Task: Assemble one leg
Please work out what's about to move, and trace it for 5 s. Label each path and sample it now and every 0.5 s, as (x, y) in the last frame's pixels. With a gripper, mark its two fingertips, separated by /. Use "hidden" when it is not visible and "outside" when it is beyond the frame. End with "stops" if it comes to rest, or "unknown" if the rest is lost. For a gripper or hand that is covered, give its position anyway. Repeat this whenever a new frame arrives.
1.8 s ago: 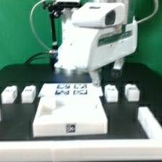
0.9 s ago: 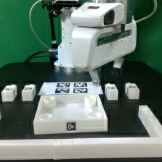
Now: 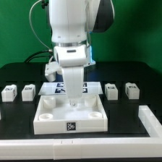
white square tabletop: (71, 114) (71, 114) (78, 117) (86, 120) (104, 124) (112, 126) stops
robot gripper: (74, 107)/(74, 94) (73, 104)/(73, 100) (79, 106)/(79, 102) (86, 108)/(86, 104) (103, 112)/(102, 108) (109, 115)/(107, 108) (109, 119)/(106, 105) (111, 110)/(113, 97) (113, 99)/(123, 87) (115, 92)/(136, 83) (123, 88)/(152, 83)

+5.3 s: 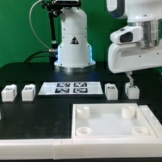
white table leg with markers: (132, 91) (132, 91) (132, 91) (132, 91) (133, 91) (133, 88) (132, 80) (131, 66) (132, 65) (134, 64) (135, 71)
robot gripper: (133, 86)/(161, 83) (130, 88)/(158, 84) (128, 88)/(156, 86) (123, 89)/(150, 87) (126, 91)/(142, 90) (127, 89)/(139, 88) (126, 80)/(139, 79) (126, 64)/(140, 62) (125, 61)/(141, 58) (124, 56)/(143, 52) (123, 62)/(143, 58)

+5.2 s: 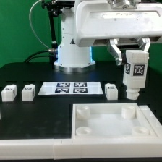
white table leg with markers: (135, 74) (139, 90) (148, 103) (146, 107) (144, 110) (142, 115) stops
robot gripper: (123, 64)/(144, 61) (127, 80)/(148, 76) (136, 94)/(156, 89) (134, 98)/(154, 93) (132, 101)/(151, 97) (126, 102)/(155, 96) (123, 103)/(158, 95) (124, 104)/(159, 97) (126, 106)/(160, 99) (127, 108)/(161, 101) (133, 105)/(154, 105)

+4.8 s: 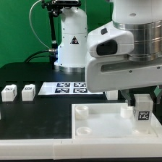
white table leg with markers: (143, 115) (144, 115) (143, 115) (141, 115) (143, 115) (145, 115) (145, 116) (146, 116) (144, 116) (145, 116) (145, 116)
robot gripper: (133, 106)/(154, 103) (133, 102)/(153, 108) (134, 100)/(151, 111) (128, 106)/(160, 111) (130, 107)/(161, 110) (134, 107)/(157, 109) (137, 105)/(149, 113) (140, 104)/(150, 114) (129, 108)/(161, 116) (130, 109)/(161, 111) (134, 110)/(159, 112)

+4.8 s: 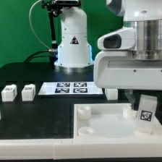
white table leg with markers: (146, 116) (144, 116) (143, 117) (143, 117) (143, 117) (144, 117) (144, 117) (143, 117) (146, 117) (143, 118) (144, 118)
robot gripper: (135, 110)/(161, 111) (133, 110)/(155, 113) (132, 109)/(155, 115) (133, 108)/(158, 116) (134, 107)/(161, 117) (129, 108)/(161, 114) (129, 110)/(161, 112) (132, 108)/(152, 114) (144, 106)/(146, 114) (135, 105)/(153, 116) (126, 108)/(161, 116)

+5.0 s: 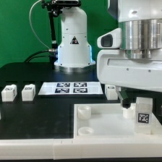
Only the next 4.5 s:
robot gripper: (126, 108)/(161, 116) (128, 110)/(160, 115) (135, 108)/(151, 115) (145, 108)/(144, 116) (144, 106)/(145, 118) (134, 107)/(161, 121) (131, 109)/(161, 118) (131, 110)/(158, 116) (137, 109)/(151, 117) (143, 108)/(144, 117)

